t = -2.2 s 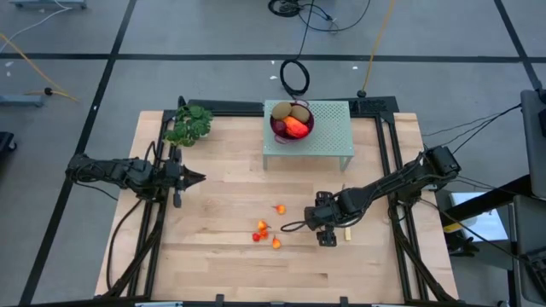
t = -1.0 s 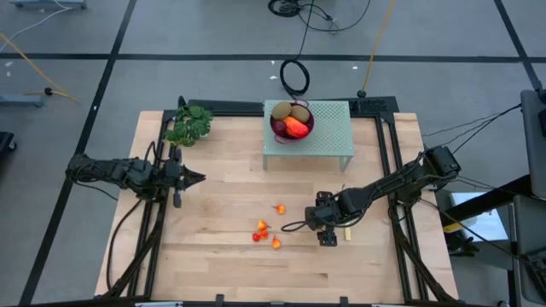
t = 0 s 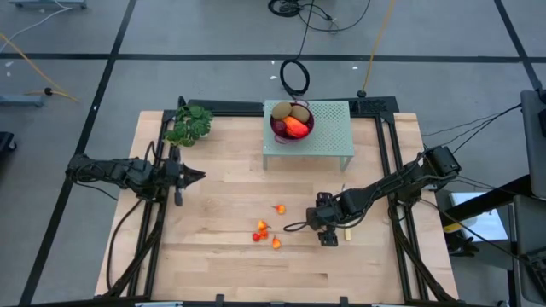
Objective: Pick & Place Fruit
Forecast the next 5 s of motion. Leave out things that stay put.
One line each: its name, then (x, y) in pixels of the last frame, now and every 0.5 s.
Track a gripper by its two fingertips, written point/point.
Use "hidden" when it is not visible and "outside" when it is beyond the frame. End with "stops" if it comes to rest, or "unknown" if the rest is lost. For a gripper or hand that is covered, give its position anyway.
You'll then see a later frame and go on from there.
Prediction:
dark red round fruit: (313, 223) (313, 223) (313, 223) (312, 223) (307, 207) (302, 165) (300, 134) (301, 125) (299, 119) (294, 116) (290, 116)
robot's right gripper: (317, 235)/(316, 215) (316, 232)/(316, 215) (316, 230)/(316, 216) (316, 229)/(316, 217) (303, 218)/(304, 206) (296, 166)/(300, 154) (297, 133)/(303, 123) (294, 126)/(300, 117) (294, 122)/(300, 113) (287, 120)/(294, 111) (287, 117)/(295, 108)

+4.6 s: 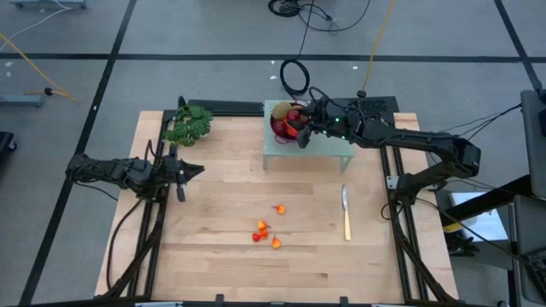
robot's right gripper: (287, 120)/(295, 111) (287, 117)/(295, 108) (287, 115)/(294, 105) (288, 117)/(294, 105) (283, 162)/(287, 147) (287, 199)/(288, 182) (283, 217)/(283, 200) (280, 222)/(280, 206) (277, 221)/(278, 207) (277, 218)/(278, 205) (277, 212)/(279, 199)

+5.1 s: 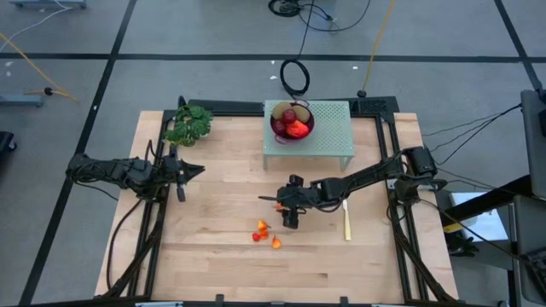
small orange fruit: (281, 209) (281, 209) (281, 209) (281, 208) (281, 208) (277, 196) (291, 150) (302, 118) (302, 113) stops
robot's left gripper: (204, 167)/(204, 169) (204, 167)/(204, 169) (204, 180)/(204, 182) stops
robot's right gripper: (276, 210)/(279, 198) (277, 213)/(279, 201) (277, 213)/(279, 201) (278, 212)/(280, 202) (278, 210)/(280, 204) (274, 203)/(276, 196) (287, 153)/(292, 147) (301, 117)/(307, 112) (303, 114)/(308, 110) (298, 119)/(303, 116) (295, 118)/(301, 114)

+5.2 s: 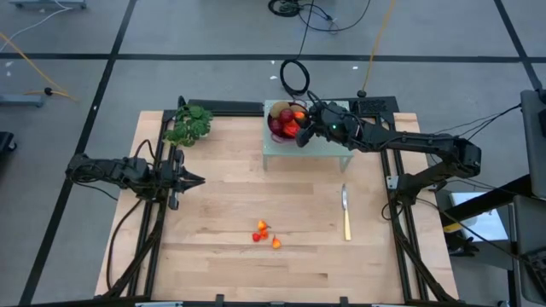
robot's right gripper: (295, 118)/(301, 114) (294, 119)/(302, 112) (297, 115)/(305, 108) (293, 146)/(294, 143) (286, 195)/(286, 194) (276, 224)/(276, 224) (272, 242)/(272, 242) (274, 252)/(274, 252) (273, 249)/(274, 243) (275, 250)/(276, 238) (275, 246)/(276, 234)

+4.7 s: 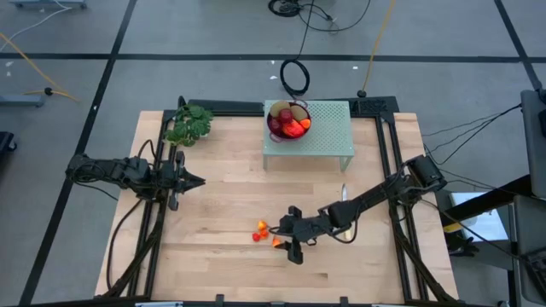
small yellow-orange fruit: (276, 243) (276, 243) (276, 243) (276, 242) (276, 241) (276, 239) (276, 236) (276, 234) (276, 234) (276, 233) (277, 229)

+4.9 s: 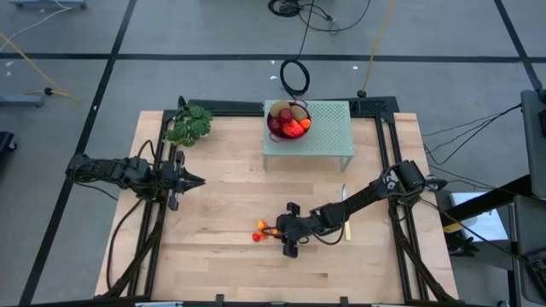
small yellow-orange fruit: (276, 233) (282, 205) (287, 177) (292, 150) (299, 125) (300, 117) stops
robot's right gripper: (274, 237)/(275, 229) (275, 235)/(276, 228) (277, 212)/(279, 204) (292, 147)/(297, 140) (298, 118)/(303, 113) (299, 120)/(304, 114) (295, 125)/(299, 119) (294, 125)/(301, 117) (297, 118)/(305, 109) (302, 122)/(308, 114) (313, 132)/(313, 132)

